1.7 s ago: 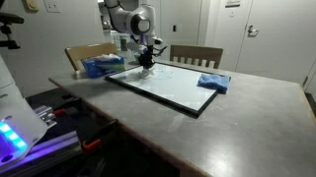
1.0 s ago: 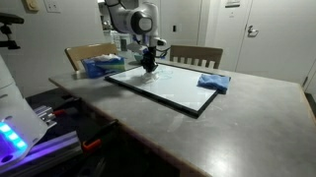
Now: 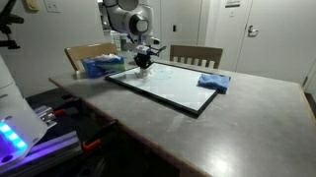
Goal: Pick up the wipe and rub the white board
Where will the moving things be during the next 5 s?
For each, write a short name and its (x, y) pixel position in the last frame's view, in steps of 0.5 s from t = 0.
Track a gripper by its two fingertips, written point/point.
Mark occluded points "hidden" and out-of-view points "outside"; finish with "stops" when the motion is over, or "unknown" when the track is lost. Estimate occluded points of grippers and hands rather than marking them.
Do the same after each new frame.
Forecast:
white wipe: (144, 73) (147, 75) (151, 76) (154, 78) (156, 78) (161, 79) (162, 80) (160, 79) (166, 81) (157, 78) (162, 79)
gripper: (143, 74)/(143, 74) (143, 73)/(143, 73) (146, 75)/(146, 75) (152, 78)/(152, 78) (153, 77)/(152, 77) (160, 79)/(160, 79) (163, 80)/(163, 80) (153, 78)/(153, 78) (170, 82)/(170, 82) (157, 78)/(157, 78) (160, 79)/(159, 79)

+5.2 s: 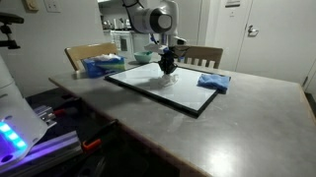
white wipe: (169, 80) (159, 79) (163, 78) (168, 78) (170, 77) (174, 79) (178, 80) (171, 77) (171, 77) (167, 76) (171, 76)
gripper: (167, 80)/(167, 80) (158, 78)/(158, 78) (155, 80)/(155, 80) (167, 80)/(167, 80) (168, 77)/(168, 77) (172, 79)/(172, 79) (178, 80)/(178, 80) (164, 76)/(164, 76) (173, 78)/(172, 78) (163, 76)/(163, 76) (167, 77)/(167, 77)

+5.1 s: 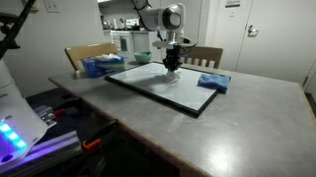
white wipe: (173, 76) (172, 77) (158, 77) (170, 78) (164, 75) (155, 77) (167, 79) (158, 77) (157, 80) (162, 79) (162, 74)
gripper: (170, 77)/(170, 77) (170, 77)/(170, 77) (157, 77)/(157, 77) (170, 79)/(170, 78) (163, 76)/(162, 76) (152, 78)/(152, 78) (170, 80)/(170, 80) (155, 77)/(155, 76) (156, 82)/(156, 82) (160, 79)/(160, 79) (160, 74)/(160, 74)

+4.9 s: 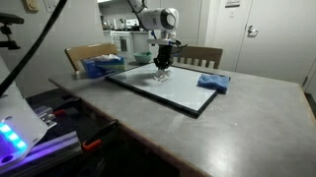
white wipe: (162, 75) (164, 73) (165, 71) (170, 72) (153, 70) (170, 73) (161, 72) (158, 72) (164, 72) stops
gripper: (161, 75)/(161, 75) (154, 72)/(154, 72) (164, 72)/(164, 72) (168, 72)/(168, 72) (152, 70)/(152, 70) (170, 73)/(170, 73) (161, 72)/(161, 72) (155, 72)/(154, 72) (167, 73)/(167, 73) (166, 72)/(166, 72) (161, 70)/(161, 70)

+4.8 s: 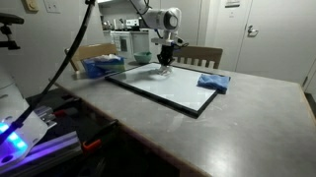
white wipe: (164, 70) (167, 70) (170, 69) (168, 69) (163, 68) (164, 68) (163, 68) (162, 68) (163, 68) (161, 69) (150, 68)
gripper: (163, 71)/(163, 71) (157, 69)/(157, 69) (166, 69)/(166, 69) (167, 69)/(167, 69) (161, 69)/(161, 69) (162, 69)/(162, 69) (161, 69)/(161, 69) (161, 69)/(161, 69) (163, 69)/(163, 69) (161, 69)/(161, 69) (147, 70)/(147, 70)

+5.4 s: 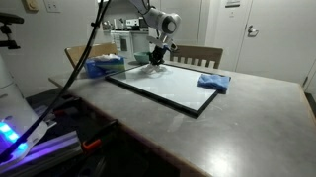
white wipe: (152, 69) (154, 69) (155, 69) (158, 70) (158, 71) (155, 70) (162, 72) (166, 72) (159, 70) (160, 69) (169, 71)
gripper: (151, 70)/(151, 70) (154, 69)/(154, 69) (154, 70)/(154, 70) (159, 71)/(159, 71) (159, 71)/(159, 71) (151, 70)/(151, 70) (159, 72)/(159, 71) (168, 73)/(168, 73) (156, 70)/(156, 70) (158, 69)/(158, 69) (169, 71)/(169, 71)

